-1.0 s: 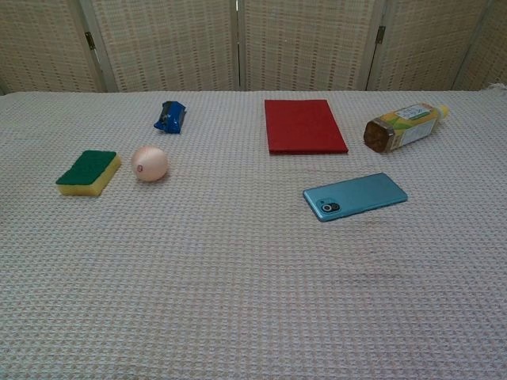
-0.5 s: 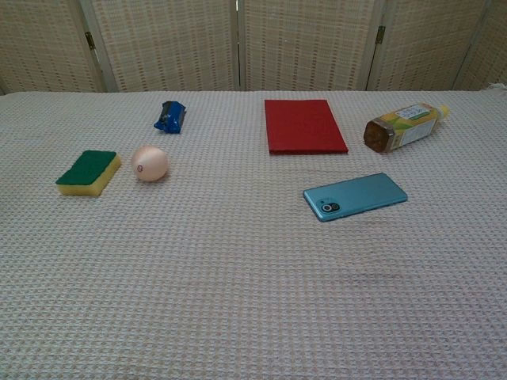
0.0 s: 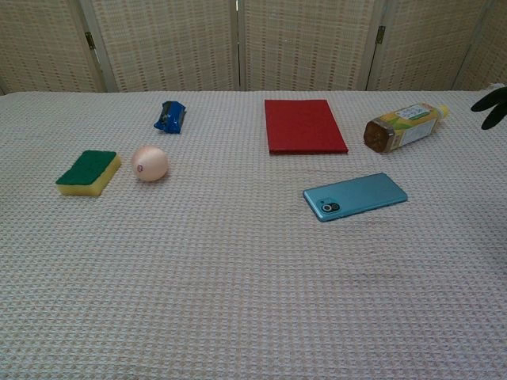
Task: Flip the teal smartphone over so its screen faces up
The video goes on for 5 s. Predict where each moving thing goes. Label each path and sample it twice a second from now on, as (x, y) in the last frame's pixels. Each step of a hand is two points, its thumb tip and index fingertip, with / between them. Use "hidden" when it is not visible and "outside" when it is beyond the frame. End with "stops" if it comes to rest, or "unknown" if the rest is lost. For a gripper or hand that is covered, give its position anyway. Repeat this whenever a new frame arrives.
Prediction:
teal smartphone: (355, 196) (355, 196) (355, 196) (355, 196) (353, 195) (352, 192) (343, 168) (334, 165) (341, 174) (333, 173) (333, 173)
robot hand: (505, 162)/(483, 128) (402, 198)/(383, 158) (375, 209)/(361, 175) (371, 211)/(352, 182) (365, 209)/(350, 184) (364, 206)/(352, 184) (356, 165)/(345, 163) (345, 163)/(330, 158) (345, 164)/(334, 154) (361, 130)/(342, 120) (415, 100)/(390, 87)

